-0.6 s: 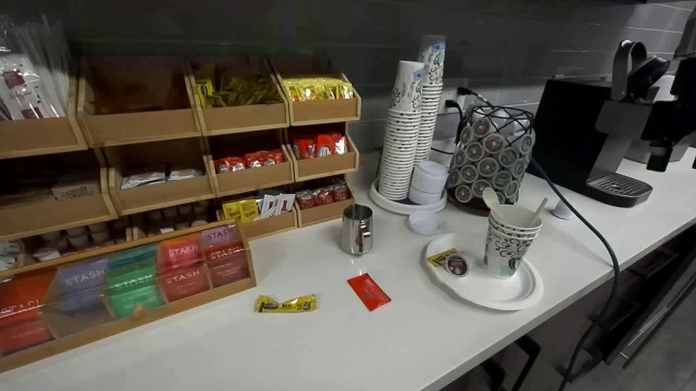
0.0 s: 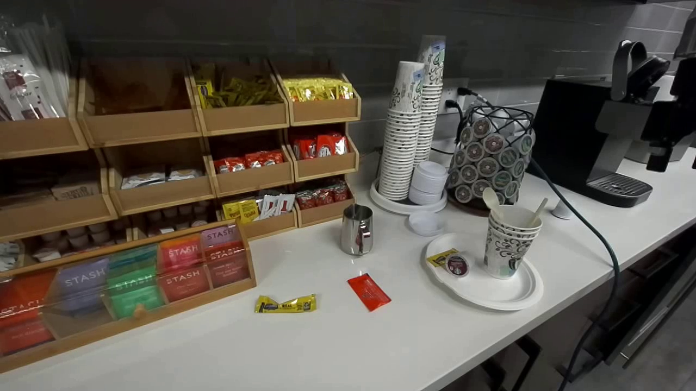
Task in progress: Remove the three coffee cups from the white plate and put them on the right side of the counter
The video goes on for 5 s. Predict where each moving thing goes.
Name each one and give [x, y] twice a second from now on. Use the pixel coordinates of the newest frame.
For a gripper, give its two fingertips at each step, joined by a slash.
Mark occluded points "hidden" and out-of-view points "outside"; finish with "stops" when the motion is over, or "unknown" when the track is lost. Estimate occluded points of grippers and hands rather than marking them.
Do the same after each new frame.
gripper: outside/[658, 172] outside/[658, 172] outside/[658, 172] [695, 168]/[655, 171] [612, 162]/[587, 169] [571, 181]/[548, 189] [560, 180]/[540, 189] [548, 189]/[538, 202] [532, 198]/[528, 213] [516, 204]/[511, 220] [515, 203]/[511, 220]

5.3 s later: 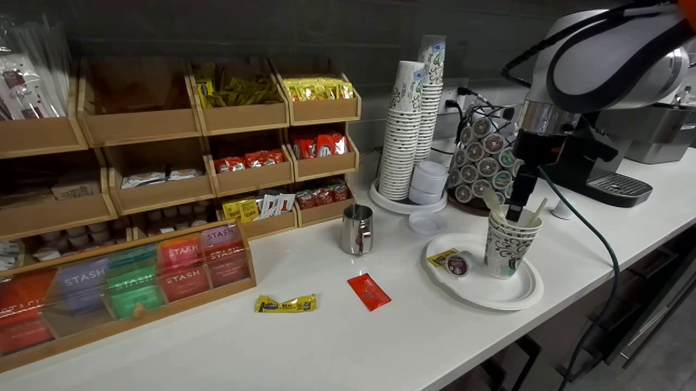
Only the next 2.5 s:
stack of three patterned paper cups: [509, 241] [509, 241] [510, 226] [541, 196] [561, 205] [569, 211]
cream plastic spoon: [500, 225] [500, 225] [502, 211] [533, 181] [554, 190] [563, 197]
cream plastic utensil: [521, 232] [521, 232] [522, 218] [554, 189] [575, 198] [582, 204]
gripper: [517, 204]/[513, 220] [516, 219]/[514, 228] [516, 206]/[516, 207] [549, 176]/[548, 176] [573, 189]/[572, 190] [585, 196]/[584, 196]

